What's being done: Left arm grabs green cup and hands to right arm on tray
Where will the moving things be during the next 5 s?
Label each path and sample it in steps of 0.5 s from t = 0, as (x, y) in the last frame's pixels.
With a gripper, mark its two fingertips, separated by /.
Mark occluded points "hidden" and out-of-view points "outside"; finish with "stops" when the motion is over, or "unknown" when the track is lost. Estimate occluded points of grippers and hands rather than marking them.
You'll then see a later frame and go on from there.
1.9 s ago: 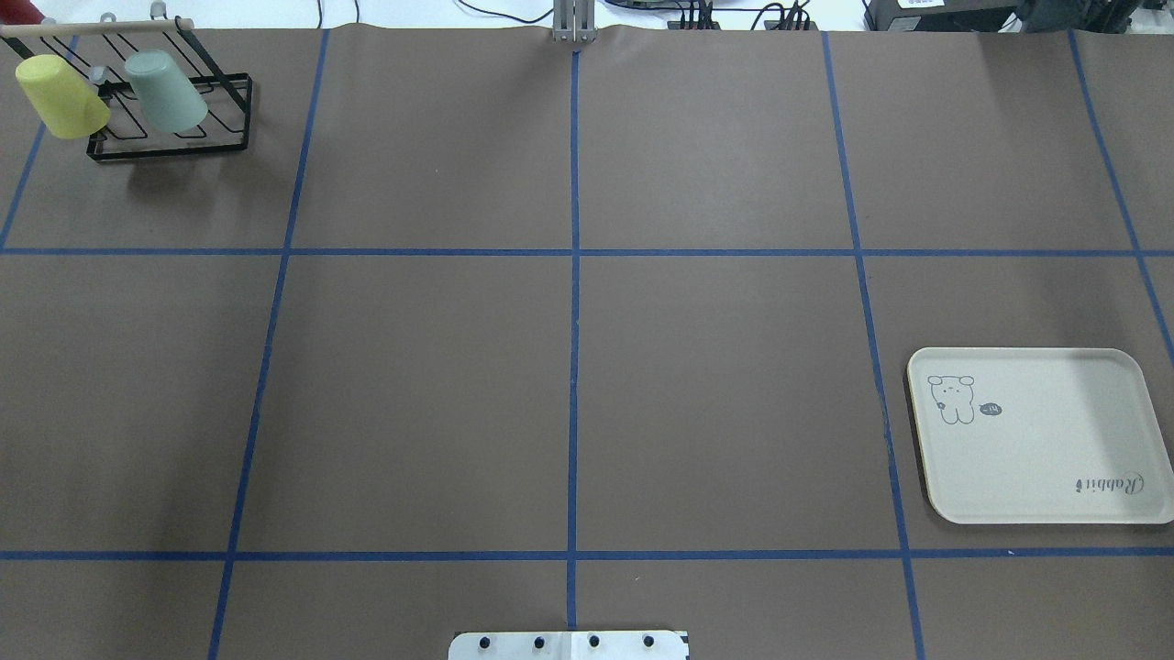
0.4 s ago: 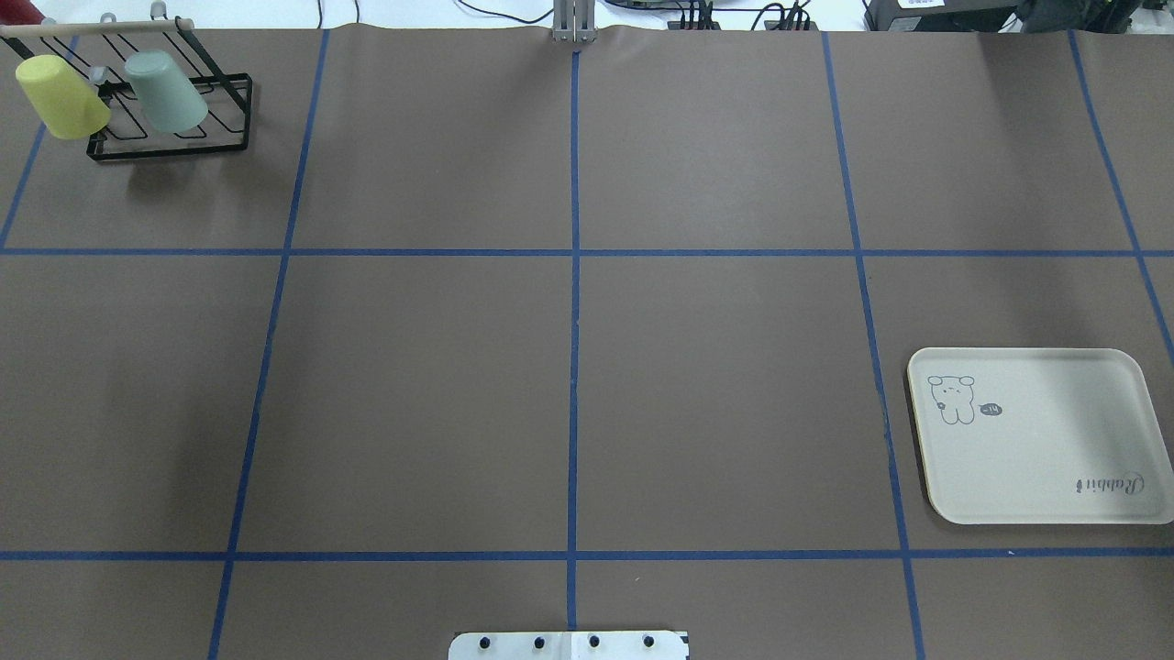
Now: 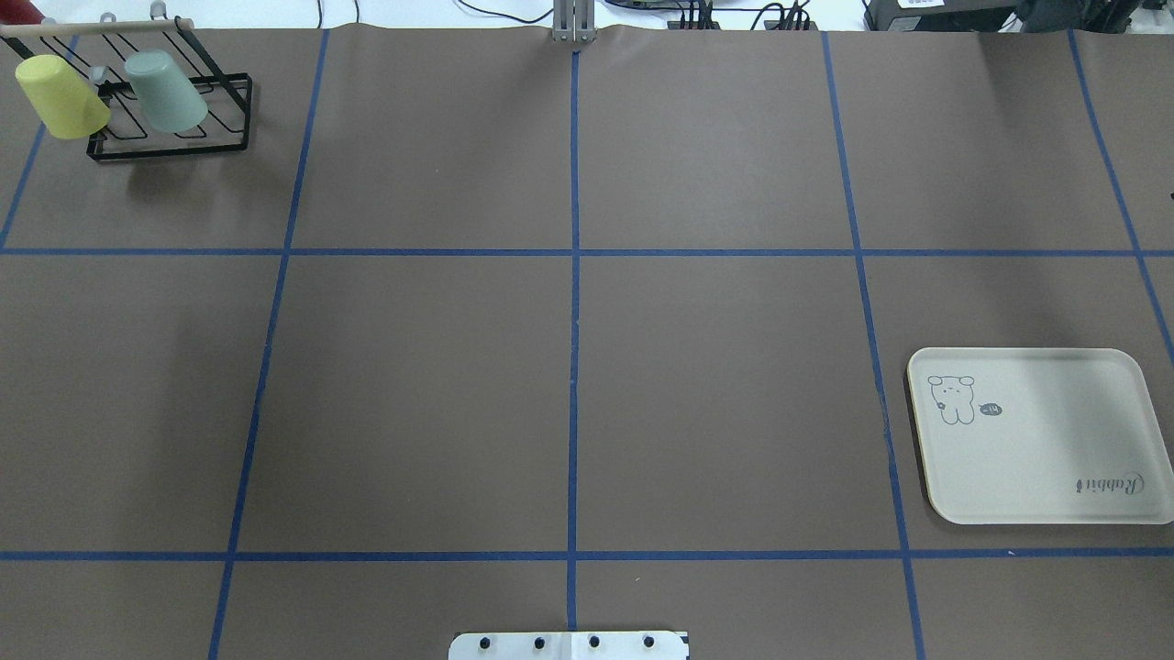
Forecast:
pale green cup: (165, 90) (165, 90) (165, 90) (165, 90) (165, 90) (165, 90) (165, 90) (166, 89) (163, 79) (157, 66) (133, 52)
robot's left gripper: outside (12, 76)/(76, 77) (93, 61)/(159, 65) (117, 70)/(184, 78) (120, 79)/(187, 87) (123, 81)/(187, 89) (132, 80)/(184, 87) (136, 80)/(182, 86) (135, 72)/(181, 78) (121, 53)/(168, 57) (94, 39)/(139, 41)
robot's right gripper: outside (1155, 195)/outside stops

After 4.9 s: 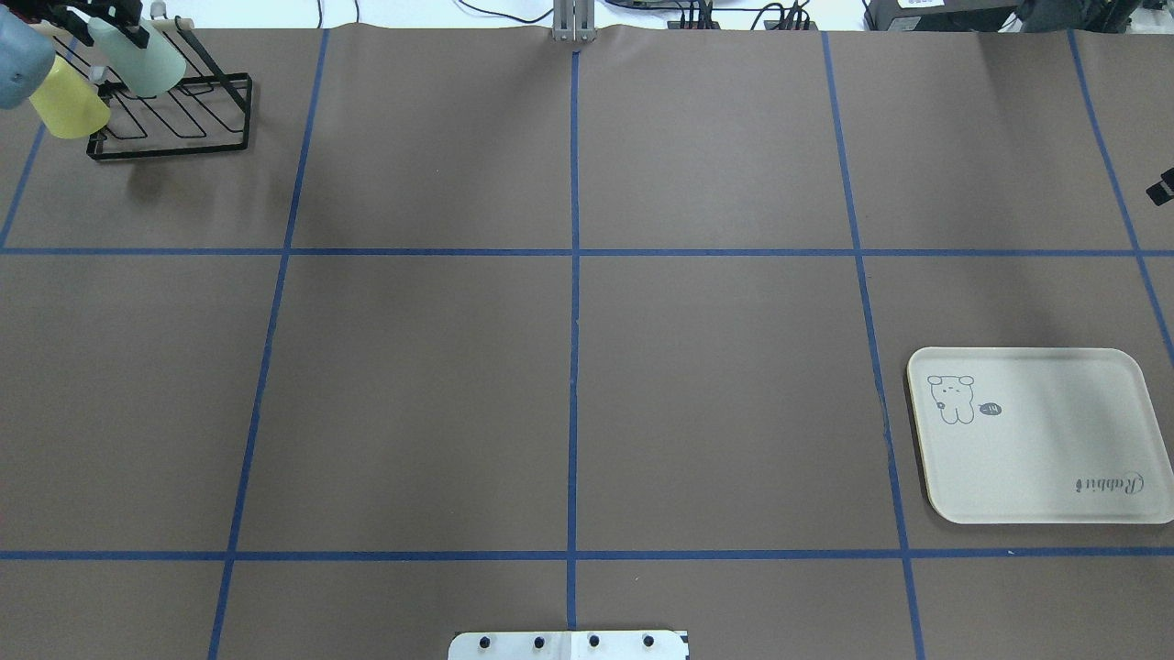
pale green cup: (138, 55) (116, 43) (100, 27) (121, 24) (218, 42) (302, 75) (366, 113) (420, 153) (444, 172) (470, 204) (490, 227)
robot's left gripper: (101, 43)/(147, 45) (64, 29)/(108, 27) (46, 16)/(90, 8) (100, 19)/(144, 1) (191, 46)/(234, 16) (254, 82)/(298, 44) (322, 126)/(364, 80) (368, 164)/(411, 115) (392, 185)/(433, 130) (416, 219)/(454, 167) (433, 248)/(469, 195)
robot's right gripper: (1153, 197)/outside (1153, 197)/outside (1131, 188)/outside (1024, 178)/(1082, 172) (945, 138)/(998, 151) (899, 119)/(939, 147) (837, 128)/(860, 170) (758, 166)/(756, 218) (747, 203)/(714, 261) (781, 195)/(725, 262) (768, 195)/(700, 271)

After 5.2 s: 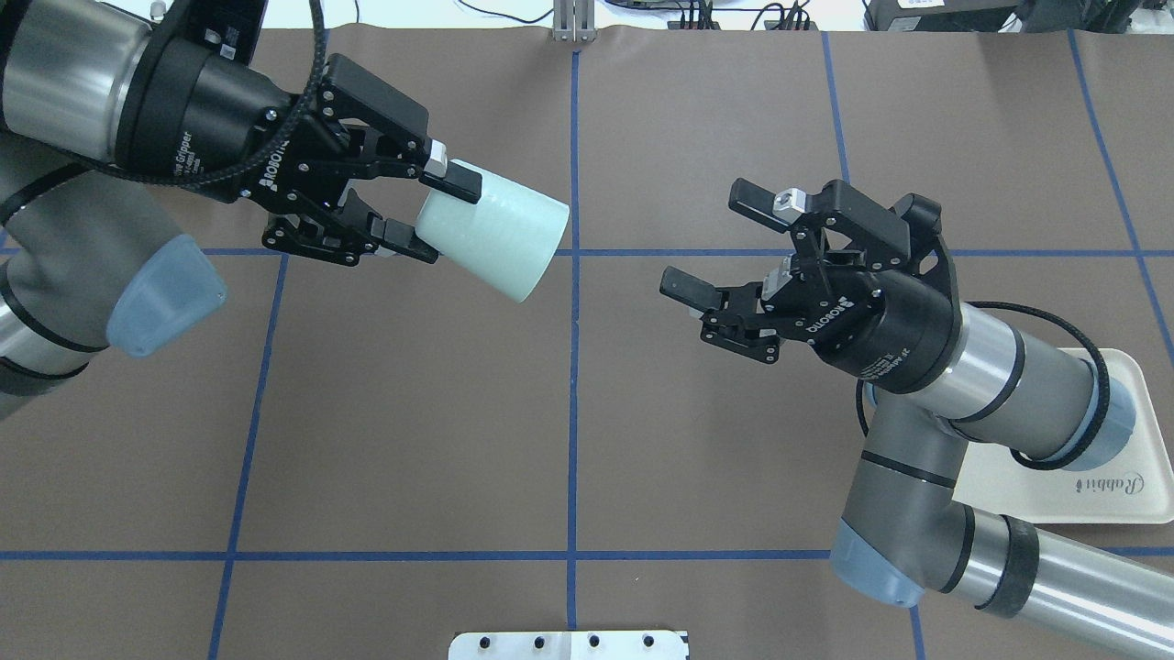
pale green cup: (493, 231) (497, 229) (506, 240) (515, 249) (521, 252) (525, 251) (525, 246) (532, 240) (543, 242) (586, 217) (632, 183)
robot's left gripper: (435, 248)/(471, 194) (440, 247)/(475, 192) (447, 257)/(484, 200) (458, 268)/(496, 211) (462, 272)/(500, 216) (463, 272)/(501, 216) (465, 271)/(504, 215) (461, 261)/(516, 168) (460, 251)/(514, 157) (445, 246)/(498, 153) (393, 229)/(439, 151)
robot's right gripper: (734, 196)/(669, 274) (651, 181)/(601, 264) (596, 157)/(554, 245) (580, 150)/(540, 237) (568, 155)/(536, 227) (551, 171)/(535, 210) (546, 185)/(538, 204) (545, 194)/(543, 198) (555, 199)/(553, 203) (605, 174)/(603, 178) (646, 139)/(646, 143)

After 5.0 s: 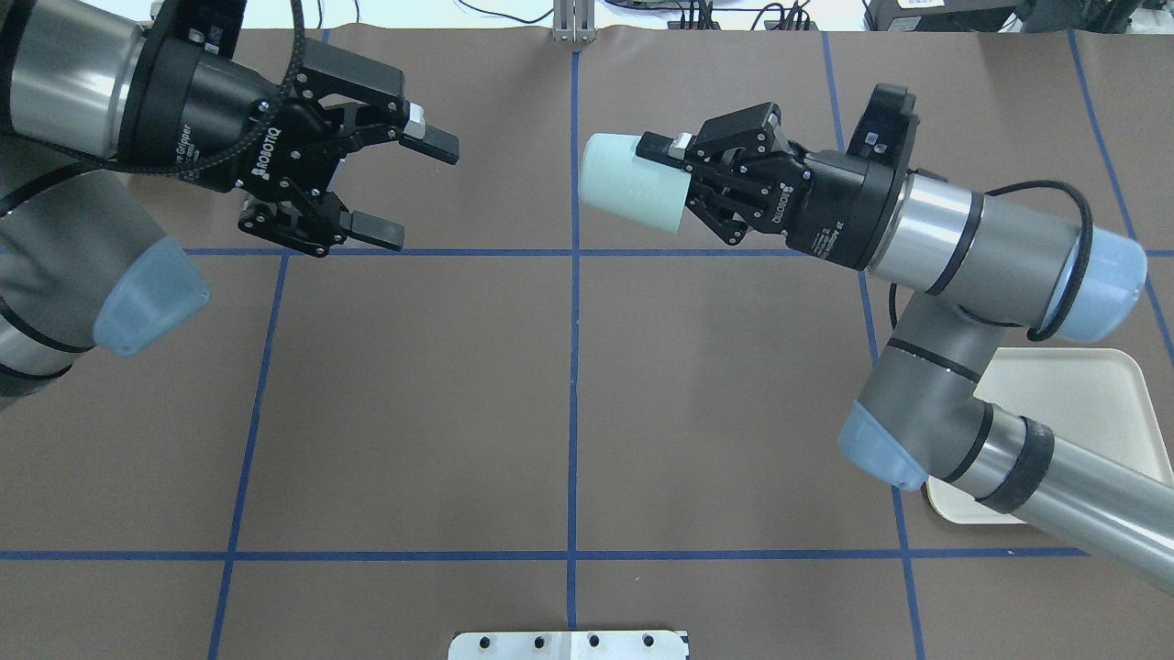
pale green cup: (635, 182) (717, 157) (818, 125) (879, 113) (970, 146) (1049, 218) (1054, 292) (1052, 358) (1026, 395) (1031, 401) (1035, 405)
robot's left gripper: (389, 227)/(436, 149) (326, 172)/(379, 110) (194, 142)/(246, 107) (51, 123)/(113, 121) outside outside outside stops
robot's right gripper: (649, 138)/(649, 142) (697, 131)/(698, 134) (796, 97)/(799, 99) (878, 92)/(881, 93) (956, 137)/(960, 137) (1023, 221)/(1027, 220) (1038, 295)/(1041, 294) (1010, 367)/(1014, 366) (991, 401)/(994, 400) (999, 406)/(1002, 406) (990, 408)/(1013, 405)

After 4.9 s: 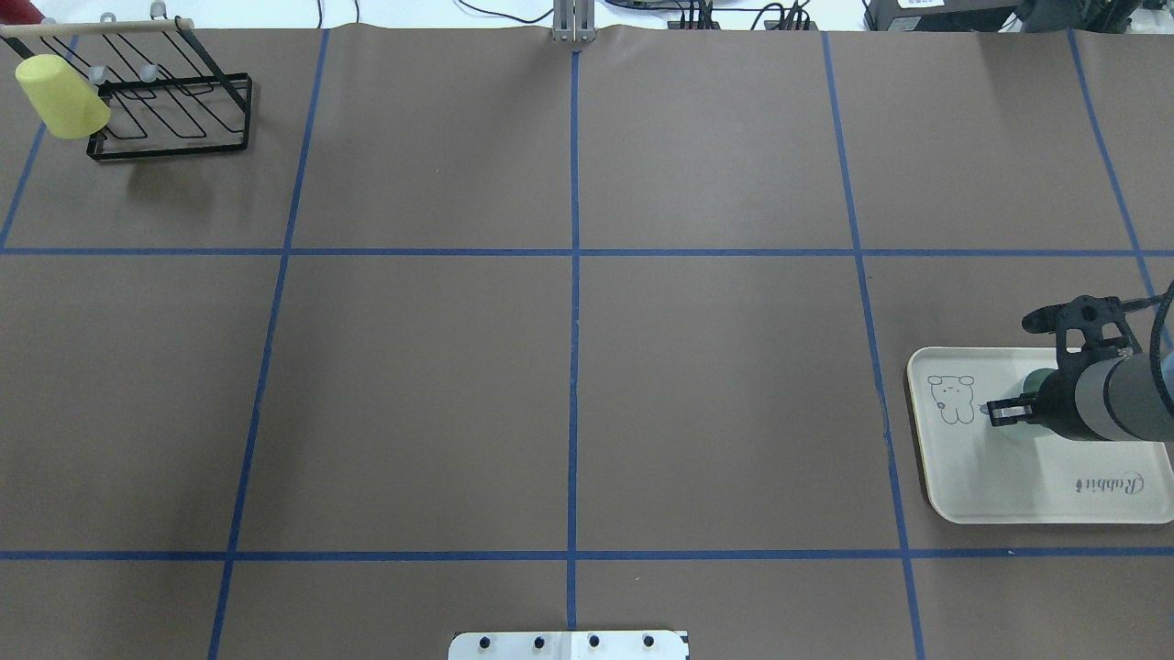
robot's right gripper: (997, 408)/(1008, 406) (976, 399)/(1044, 390) (1013, 327)/(1088, 315) (1094, 274)/(1170, 253) outside outside outside outside outside stops

